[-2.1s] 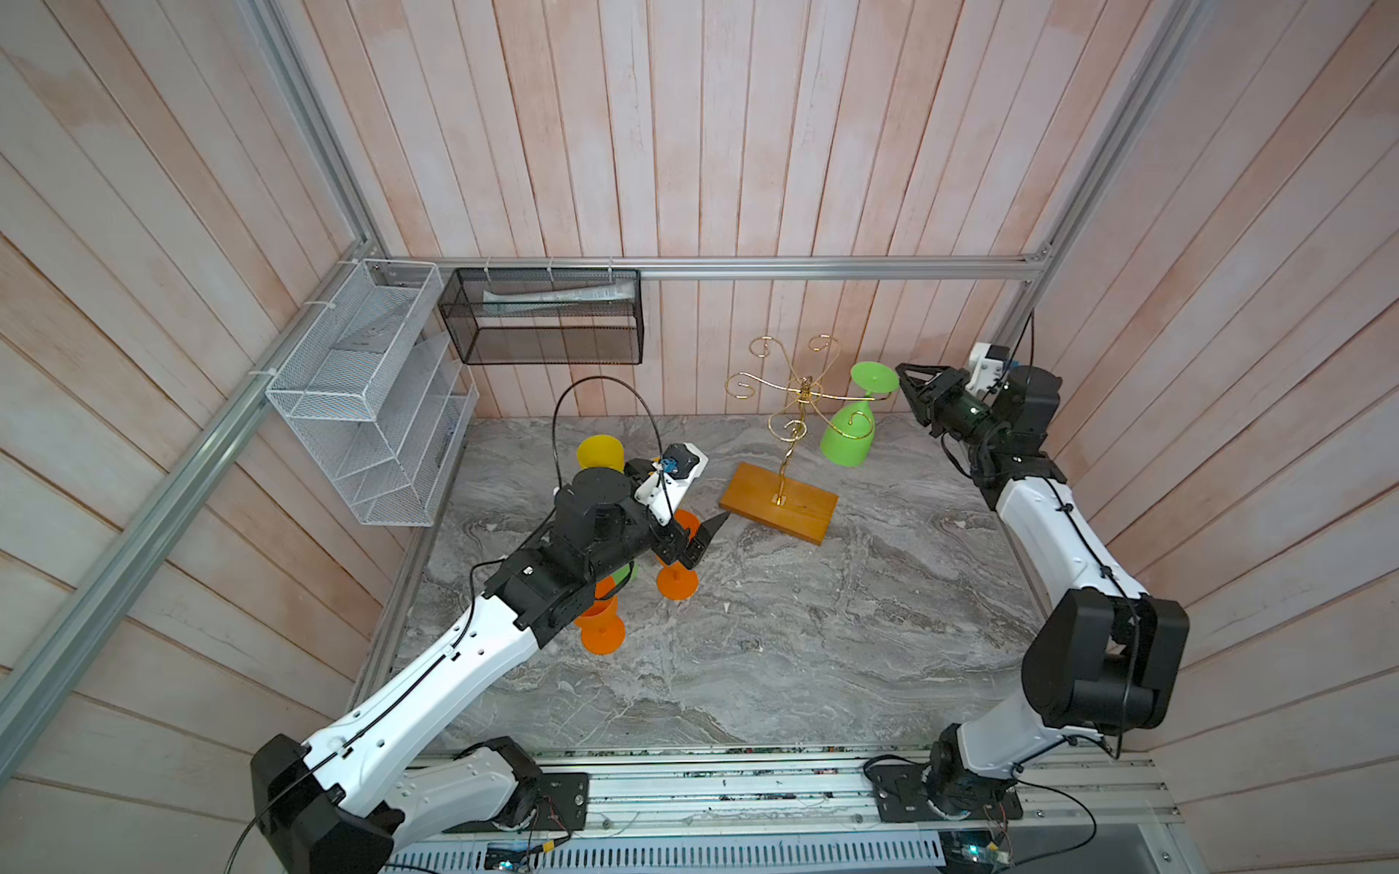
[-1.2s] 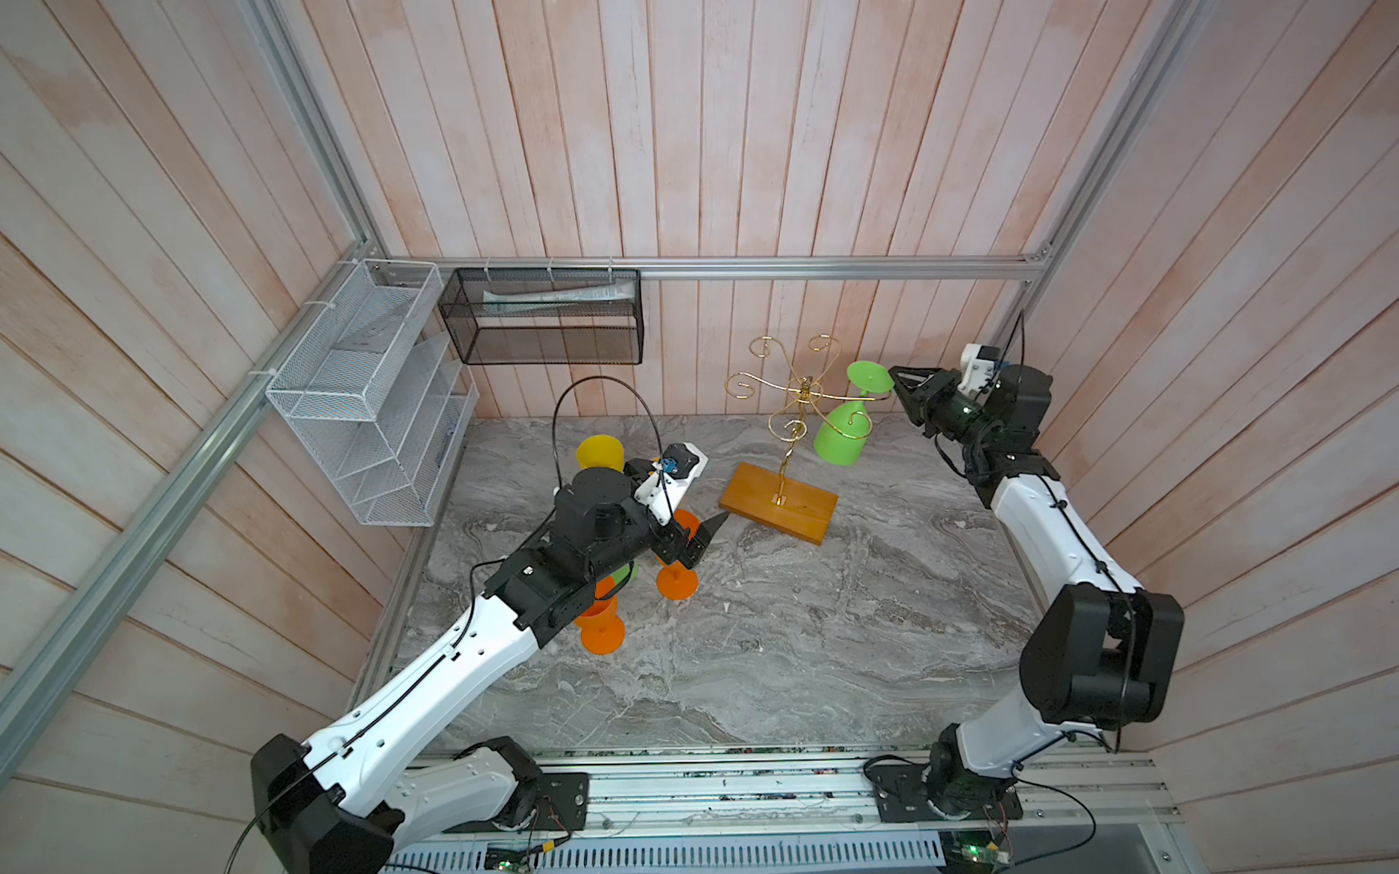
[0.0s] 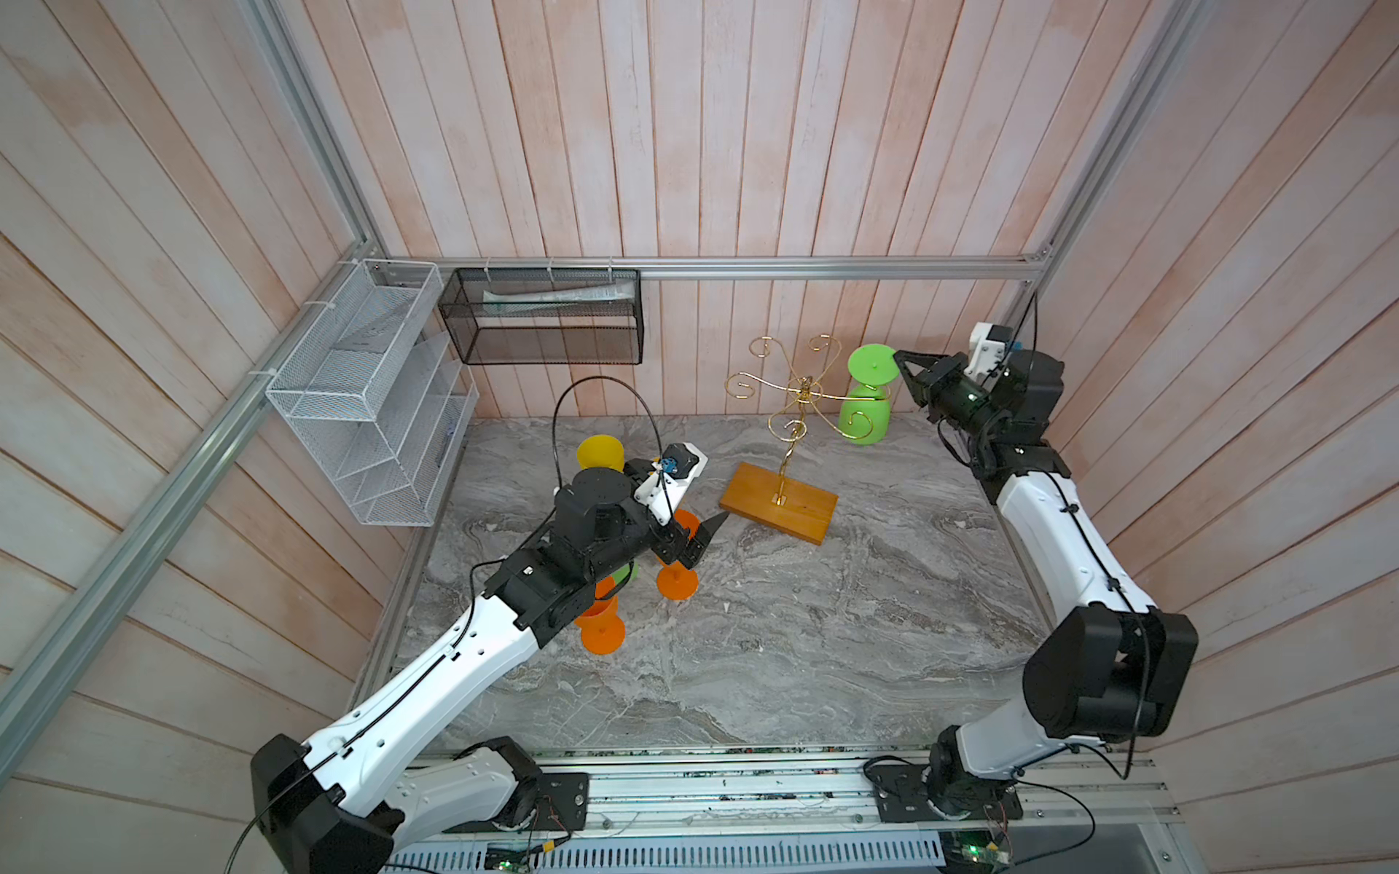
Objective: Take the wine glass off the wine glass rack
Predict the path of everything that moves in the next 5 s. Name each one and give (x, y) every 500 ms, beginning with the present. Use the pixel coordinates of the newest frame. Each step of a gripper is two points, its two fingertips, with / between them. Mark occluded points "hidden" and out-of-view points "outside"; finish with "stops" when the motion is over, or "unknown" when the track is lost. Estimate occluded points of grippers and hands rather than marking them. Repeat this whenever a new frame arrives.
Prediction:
green wine glass: (868, 398) (877, 406) (863, 409) (864, 405) (888, 394) (933, 390) (903, 399) (838, 393) (820, 391) stops
robot's left gripper: (677, 468)/(726, 514) (677, 470)/(726, 515) (677, 470)/(726, 515) (677, 471)/(726, 516) (677, 471)/(726, 516) (677, 466)/(727, 512) (672, 459)/(727, 493) (649, 447)/(708, 482) (713, 419)/(753, 467) (740, 404)/(770, 444) (770, 402)/(791, 438)
robot's right gripper: (897, 354)/(897, 355) (903, 364)/(904, 365) (894, 370)/(894, 371) (882, 366)/(882, 366) (921, 350)/(921, 351) (964, 353)/(964, 353) (933, 377)/(933, 377) (838, 375)/(839, 375) (813, 374)/(814, 375) (820, 361)/(820, 362) (818, 360)/(818, 360)

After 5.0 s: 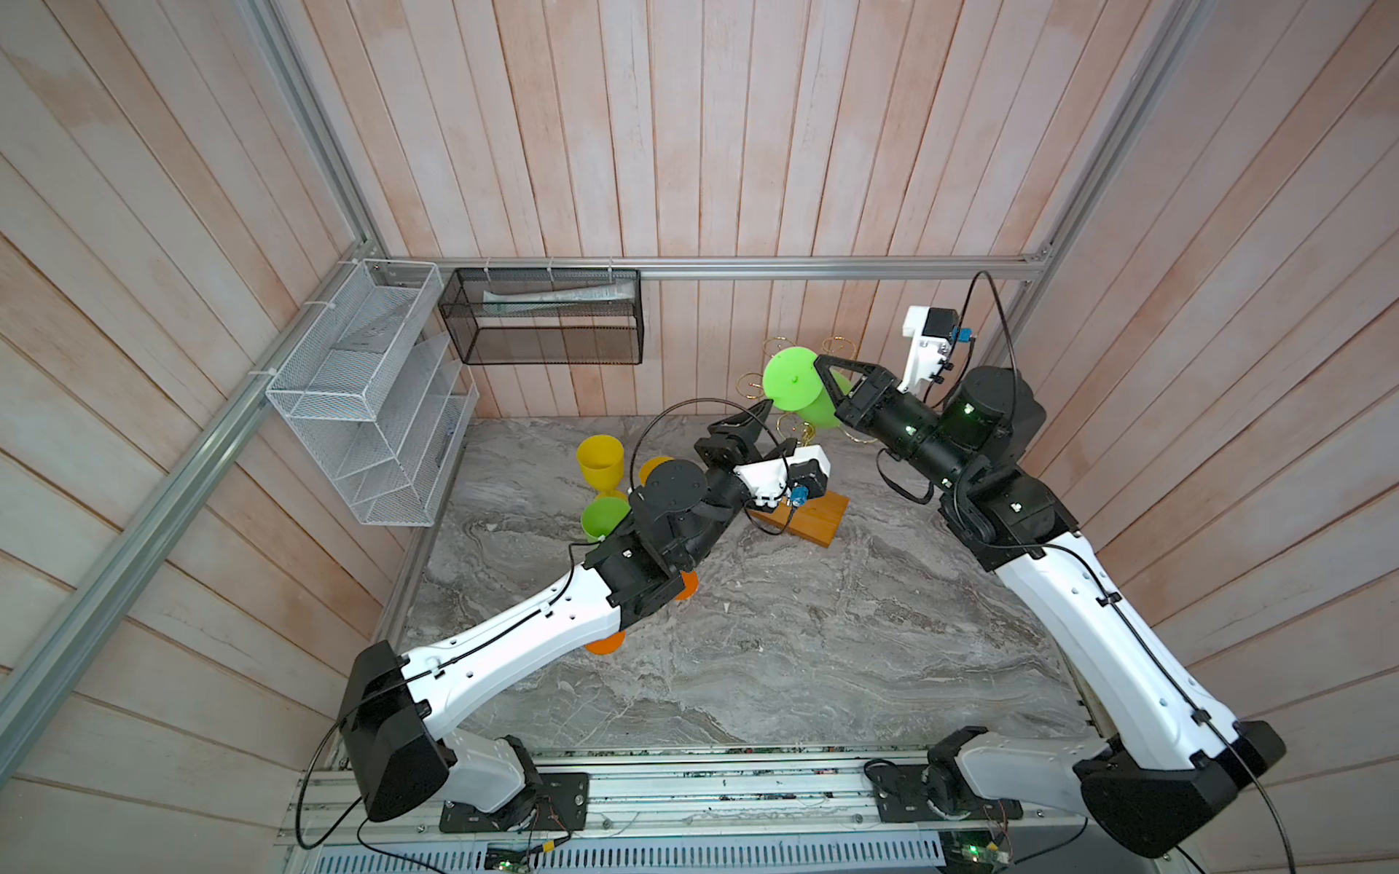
green wine glass: (811, 391) (812, 391) (820, 394) (818, 390) (781, 370) (712, 355) (715, 377) (719, 401) (718, 449) (714, 524) (700, 582)
robot's left gripper: (770, 402)/(791, 438) (782, 385)/(800, 413) (791, 380)/(797, 388) (795, 380)/(796, 382) (717, 347)/(719, 348) (622, 357)/(624, 357) (645, 388)/(646, 388) (639, 389)/(646, 390) (568, 407)/(633, 407) (524, 424)/(590, 416) (511, 430)/(572, 417)
robot's right gripper: (818, 360)/(818, 360) (818, 359)/(819, 359) (821, 356)/(821, 356) (825, 350)/(826, 351) (883, 333)/(905, 333) (829, 389)/(847, 375) (747, 409)/(762, 390) (718, 399)/(719, 397) (727, 464)/(728, 463) (725, 548)/(726, 546) (703, 608)/(704, 606)

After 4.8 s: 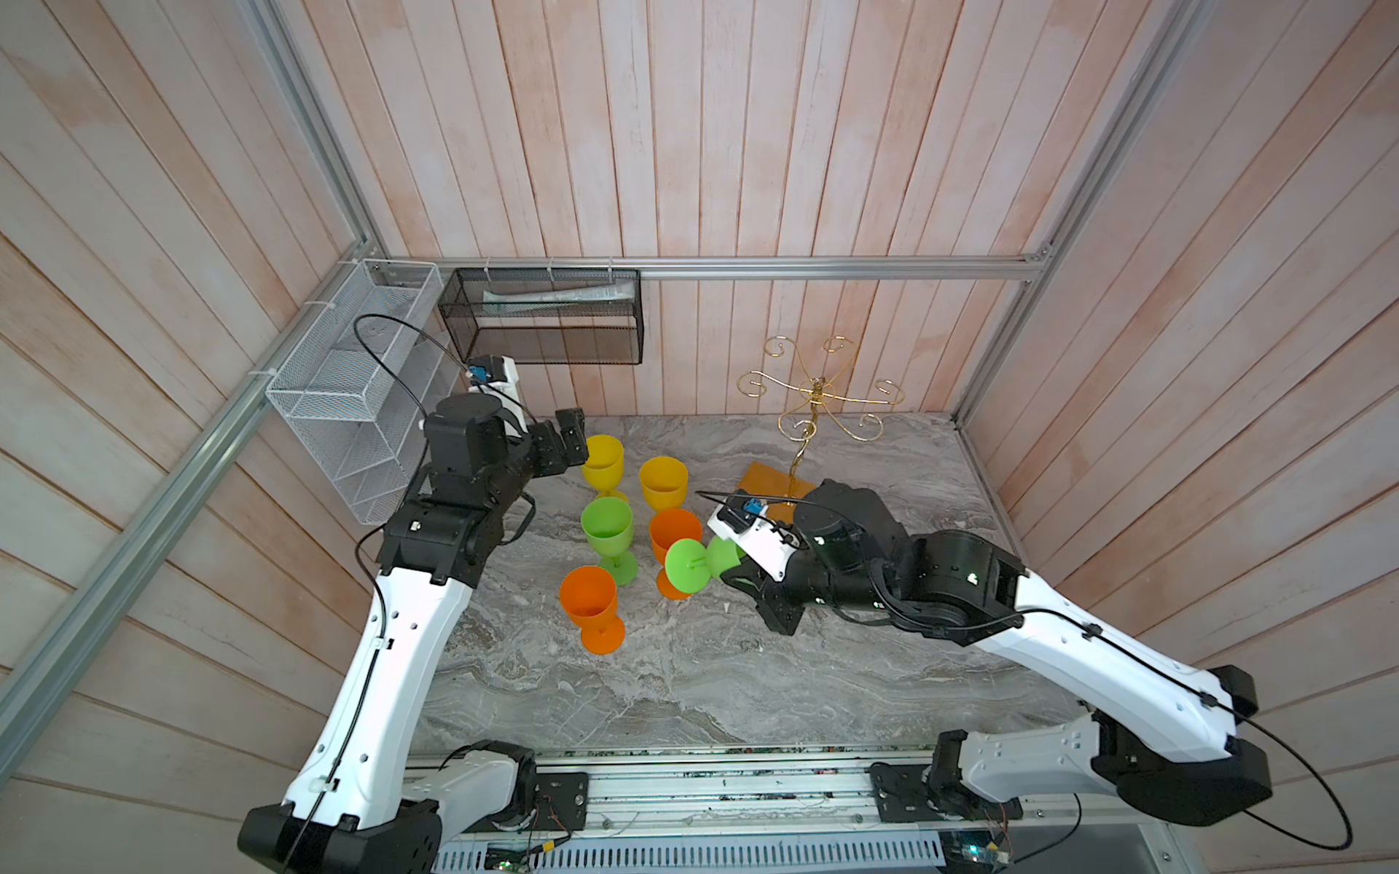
green wine glass: (713, 559) (687, 603) (679, 619) stops
robot's left gripper: (517, 425)/(581, 414) (511, 440)/(570, 426) (513, 443)/(571, 429) (505, 441)/(564, 425) (488, 431)/(550, 414) (475, 440)/(538, 424) (464, 493)/(521, 468) (467, 545)/(521, 525) (484, 535)/(538, 526) (482, 533)/(537, 524) (501, 528)/(554, 522)
robot's right gripper: (724, 577)/(725, 576) (688, 624)/(689, 623) (679, 635)/(679, 633) (669, 642)/(678, 619) (676, 612)/(694, 567) (853, 442)/(911, 412) (993, 474)/(1045, 498) (943, 536)/(985, 555) (913, 528)/(956, 539) stops

